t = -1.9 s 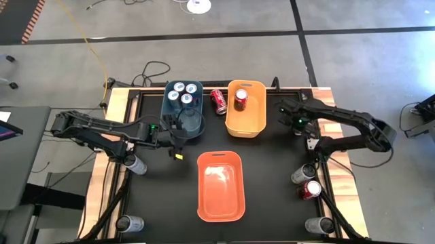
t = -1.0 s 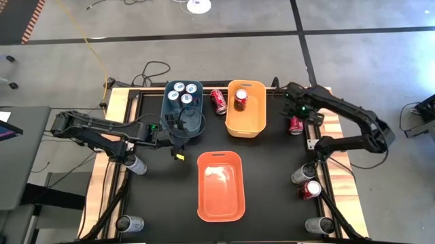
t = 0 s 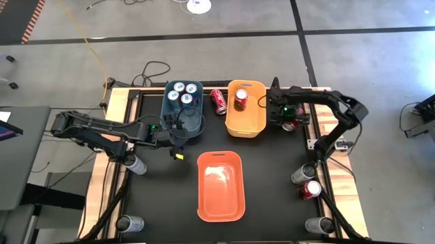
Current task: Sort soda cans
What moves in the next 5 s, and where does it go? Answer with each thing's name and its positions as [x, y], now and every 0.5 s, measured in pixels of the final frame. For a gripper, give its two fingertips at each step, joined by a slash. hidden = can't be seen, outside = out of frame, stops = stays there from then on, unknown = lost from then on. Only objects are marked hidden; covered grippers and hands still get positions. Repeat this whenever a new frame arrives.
red cola can: [294, 119] [293, 118] [288, 115] [266, 128] [240, 149] [232, 156] [227, 159] [222, 163] [222, 163] [222, 163] [223, 160]
robot's left gripper: [185, 123]/[187, 138] [184, 123]/[187, 137] [188, 120]/[191, 134] [212, 129]/[212, 146] [216, 139]/[212, 159] [222, 143]/[216, 163] [220, 149]/[213, 168] [219, 151]/[212, 168] [220, 154]/[213, 169] [223, 148]/[216, 167] [223, 150]/[216, 166]
robot's right gripper: [282, 126]/[297, 127] [283, 125]/[297, 126] [278, 125]/[290, 124] [263, 142]/[268, 134] [239, 167]/[240, 155] [225, 177]/[224, 163] stops

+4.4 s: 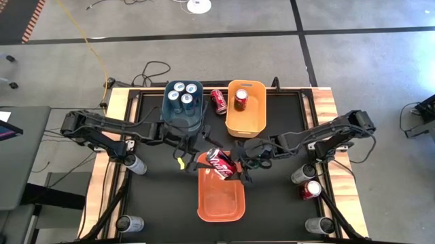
red cola can: [222, 163] [223, 160] [225, 157] [226, 154] [227, 150] [227, 147] [229, 141] [240, 126] [250, 112] [258, 100] [255, 101]
robot's left gripper: [223, 147]/[216, 168] [223, 149]/[216, 166] [224, 148]/[218, 164] [226, 141]/[220, 159] [223, 134]/[218, 153] [223, 132]/[218, 152] [223, 129]/[220, 149] [220, 129]/[218, 149] [204, 126]/[205, 144] stops
robot's right gripper: [224, 179]/[222, 165] [224, 179]/[222, 165] [222, 176]/[220, 158] [241, 159]/[250, 140] [248, 166]/[247, 145] [240, 166]/[238, 143] [231, 156]/[231, 138] [232, 147]/[236, 131] [256, 96]/[266, 86] [255, 104]/[262, 95] [251, 107]/[258, 97]

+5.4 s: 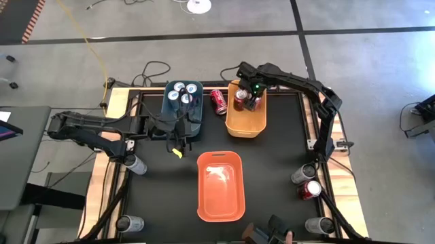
robot's left gripper: [204, 123]/[205, 141] [203, 116]/[205, 134] [197, 117]/[202, 132] [186, 111]/[192, 126] [184, 112]/[190, 127] [185, 119]/[192, 134] [194, 121]/[201, 135] [197, 123]/[203, 137] [205, 136]/[208, 149] [207, 132]/[210, 147] [205, 119]/[211, 132]
robot's right gripper: [248, 104]/[256, 92] [243, 91]/[256, 82] [217, 97]/[229, 87] [211, 102]/[222, 94] [216, 108]/[226, 97] [234, 116]/[247, 103] [254, 128]/[265, 114] [274, 152]/[277, 139] [305, 163]/[314, 154] [312, 186]/[326, 175] [319, 191]/[332, 180]

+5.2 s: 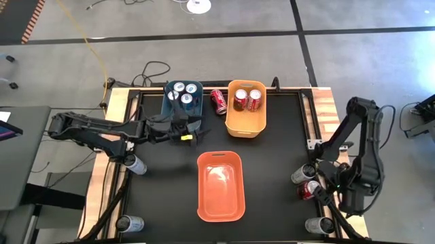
red cola can: [309, 190] [309, 190] [309, 190] [309, 190] [309, 190] [312, 188] [313, 198] [278, 183] [253, 139] [253, 102] [249, 108]
robot's left gripper: [205, 117]/[211, 129] [205, 117]/[211, 129] [205, 119]/[211, 130] [205, 119]/[211, 130] [204, 120]/[210, 132] [204, 120]/[211, 132] [204, 120]/[211, 131] [205, 121]/[211, 132] [194, 119]/[199, 130] [191, 110]/[198, 119] [195, 96]/[204, 104]
robot's right gripper: [315, 192]/[328, 180] [309, 190]/[322, 179] [307, 190]/[321, 180] [310, 191]/[322, 180] [306, 191]/[319, 181] [305, 189]/[316, 182] [308, 198]/[318, 190] [276, 189]/[285, 180] [246, 139]/[256, 132] [250, 105]/[259, 97] [247, 111]/[253, 100]

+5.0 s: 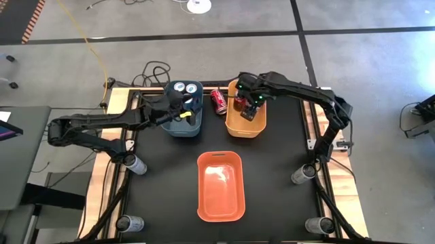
robot's left gripper: [195, 96]/[204, 104] [194, 97]/[203, 105] [193, 99]/[202, 108] [195, 99]/[203, 109] [210, 92]/[217, 104] [216, 87]/[221, 96] [215, 94]/[217, 100] [217, 105]/[219, 111] [219, 97]/[220, 99] [219, 104]/[219, 104] [220, 106]/[220, 106]
robot's right gripper: [247, 111]/[253, 100] [245, 113]/[252, 103] [246, 117]/[254, 106] [247, 101]/[259, 92] [261, 90]/[274, 86] [260, 99]/[272, 93] [259, 101]/[272, 94] [259, 103]/[271, 96] [258, 108]/[270, 101] [257, 112]/[269, 105] [258, 113]/[270, 106]

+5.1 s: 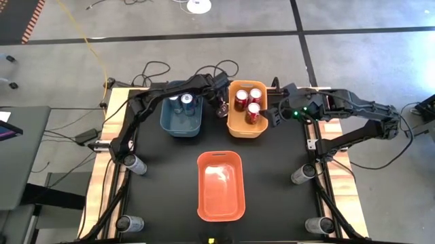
red cola can: [219, 105] [211, 121] [214, 121] [215, 124] [213, 136] [210, 139] [208, 144] [208, 147] stops
robot's left gripper: [220, 109]/[220, 109] [223, 131]/[223, 131] [220, 104]/[220, 104] [218, 116]/[218, 116] [228, 139]/[228, 139] [215, 119]/[215, 119] [203, 136]/[203, 136] [216, 146]/[216, 146] [216, 146]/[216, 146] [210, 141]/[207, 149] [206, 136]/[202, 150]
robot's right gripper: [258, 112]/[270, 105] [258, 111]/[270, 105] [258, 109]/[271, 103] [258, 110]/[270, 104] [257, 109]/[269, 103] [257, 115]/[269, 108] [260, 119]/[272, 112] [261, 120]/[274, 112] [263, 122]/[274, 111] [263, 128]/[275, 119] [259, 133]/[272, 126]

